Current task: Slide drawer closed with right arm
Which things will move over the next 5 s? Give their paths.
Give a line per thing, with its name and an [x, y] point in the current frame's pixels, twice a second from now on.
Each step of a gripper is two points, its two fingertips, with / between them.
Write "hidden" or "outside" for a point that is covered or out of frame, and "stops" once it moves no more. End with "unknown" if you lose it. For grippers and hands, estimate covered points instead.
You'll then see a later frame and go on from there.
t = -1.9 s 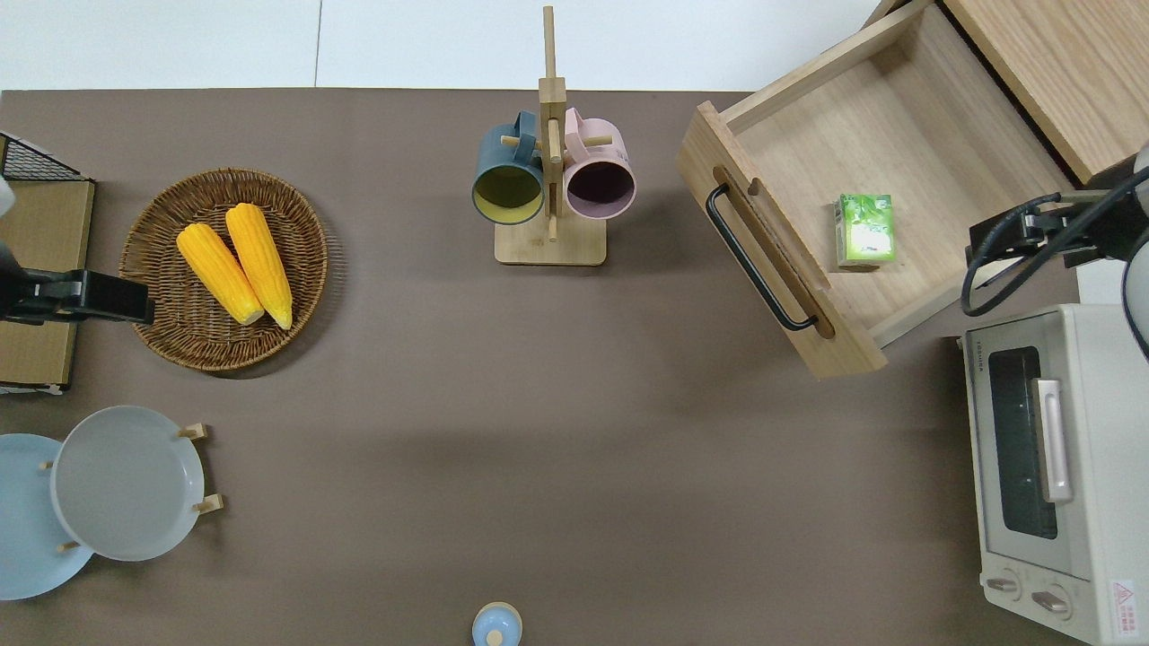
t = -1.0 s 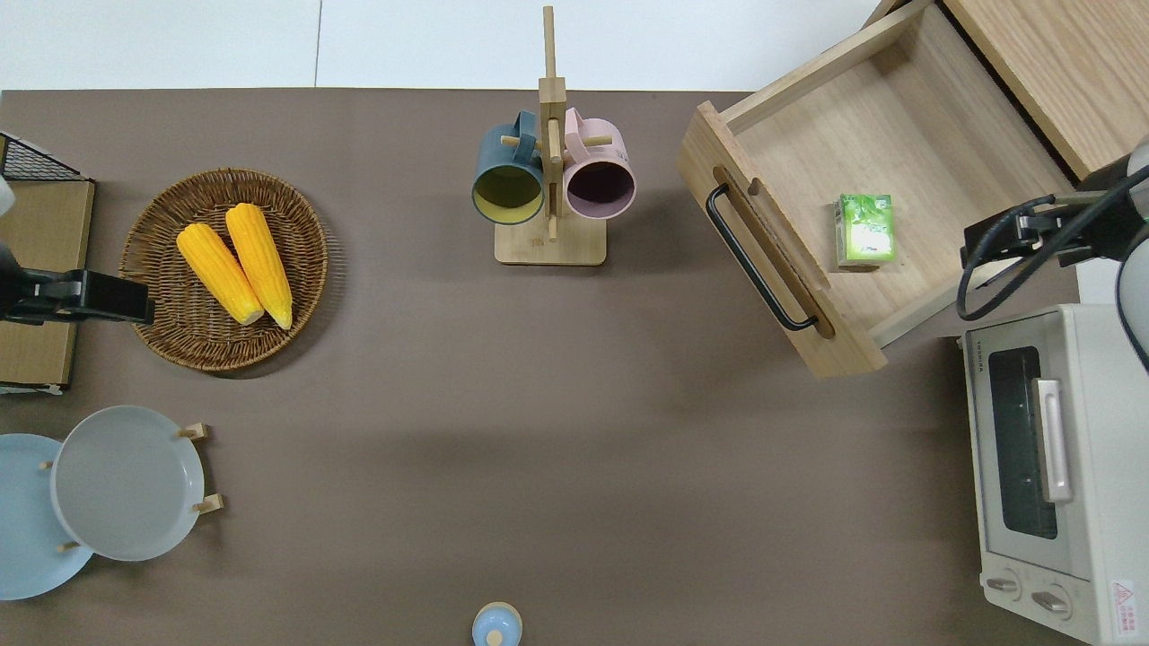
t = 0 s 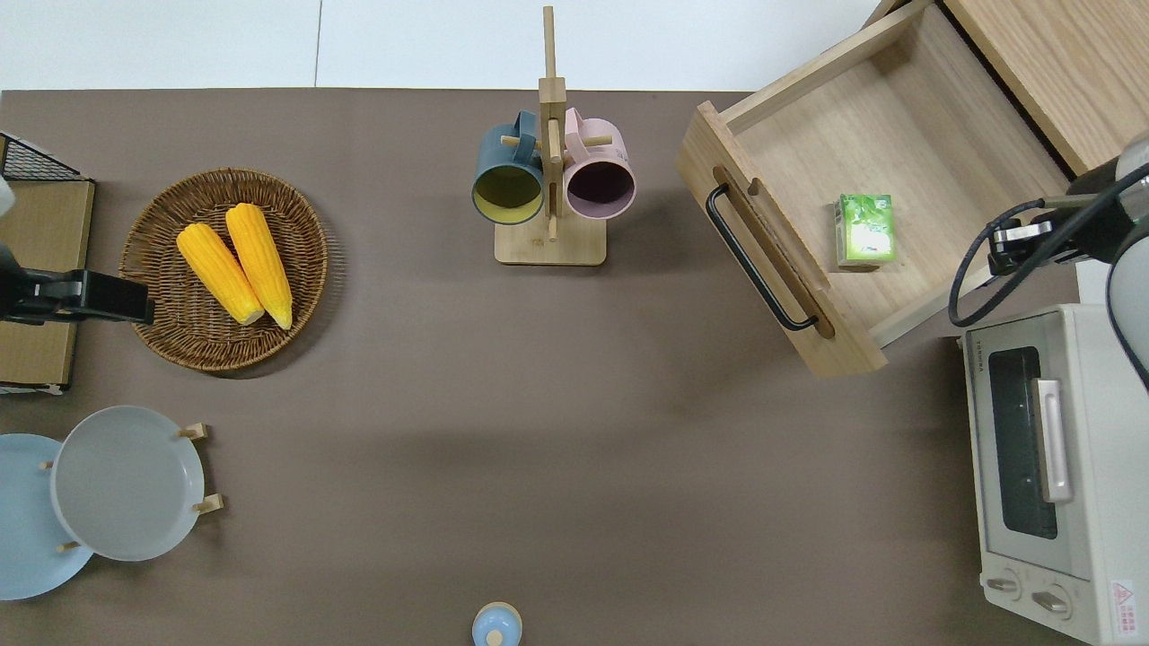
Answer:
wooden drawer with black handle: [873, 190] [873, 190] [873, 190] [873, 190] [873, 190] [873, 190] [873, 190] [876, 188] [881, 185] [887, 181] [935, 154]
right gripper: [993, 240]/[993, 262] [950, 249]/[952, 269] [908, 257]/[911, 275] [864, 261]/[868, 279] [824, 256]/[831, 274] [795, 245]/[803, 262] [765, 238]/[774, 253] [755, 232]/[764, 246] [756, 226]/[765, 241] [758, 221]/[767, 235] [812, 190]/[821, 205]

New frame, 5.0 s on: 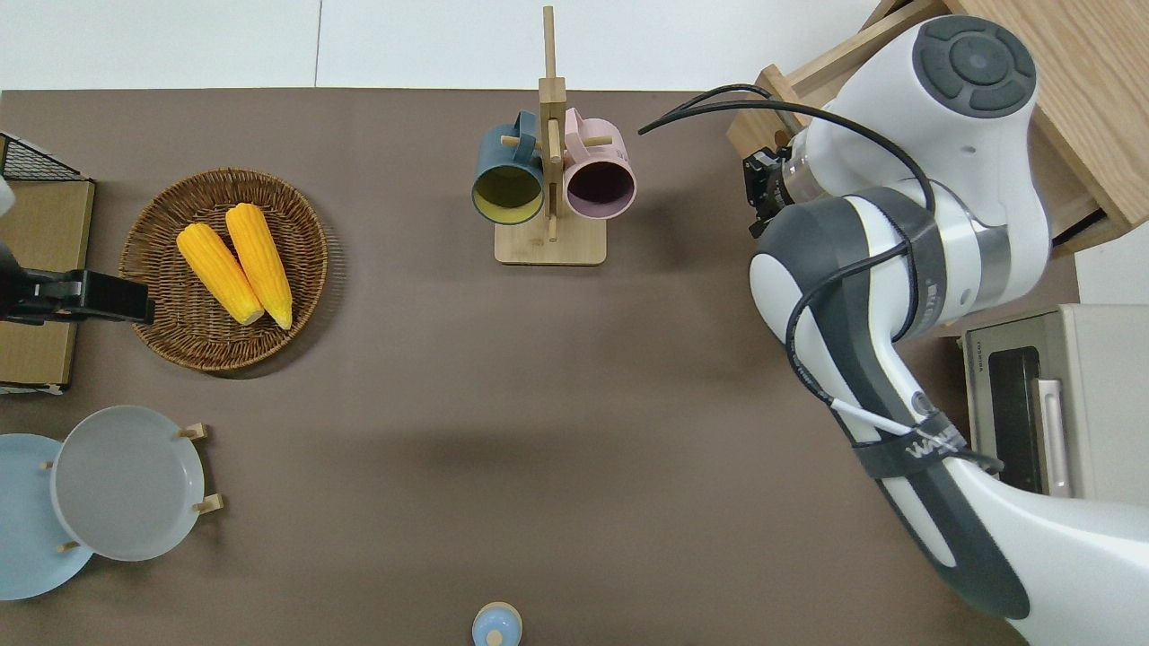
wooden drawer with black handle: [935, 154] [986, 122] [1014, 105] [1040, 89] [1058, 77] stops
right gripper: [812, 190]/[821, 205] [869, 158]/[878, 173] [904, 141]/[913, 156] [938, 125]/[947, 140] [961, 117]/[970, 131] [966, 117]/[975, 131] [966, 117]/[975, 131] [918, 133]/[927, 147] [884, 156]/[893, 171] [929, 199]/[938, 215] [993, 239]/[1000, 255]

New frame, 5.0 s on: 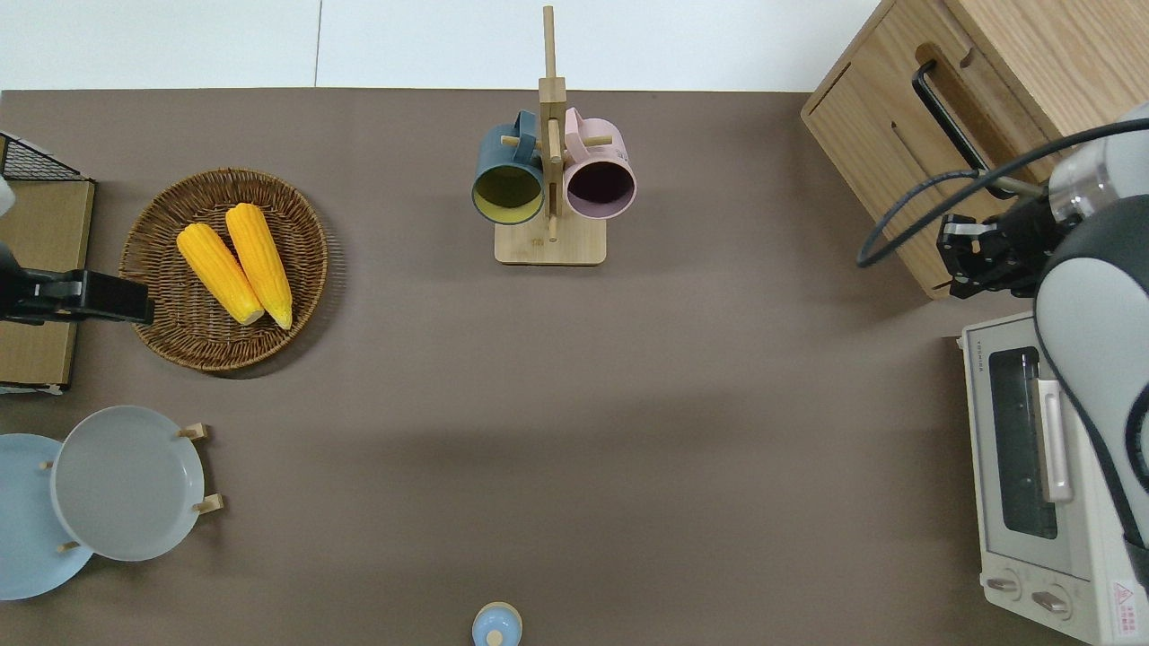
right gripper: [993, 239]/[1000, 255] [1047, 261]/[1052, 277] [1070, 267]/[1074, 284] [996, 257]/[996, 280] [998, 259]/[997, 285] [1009, 265]/[1005, 292] [1019, 272]/[1012, 299] [1016, 284]/[1009, 311] [1005, 292]/[1000, 319] [990, 289]/[985, 316] [978, 287]/[975, 314]

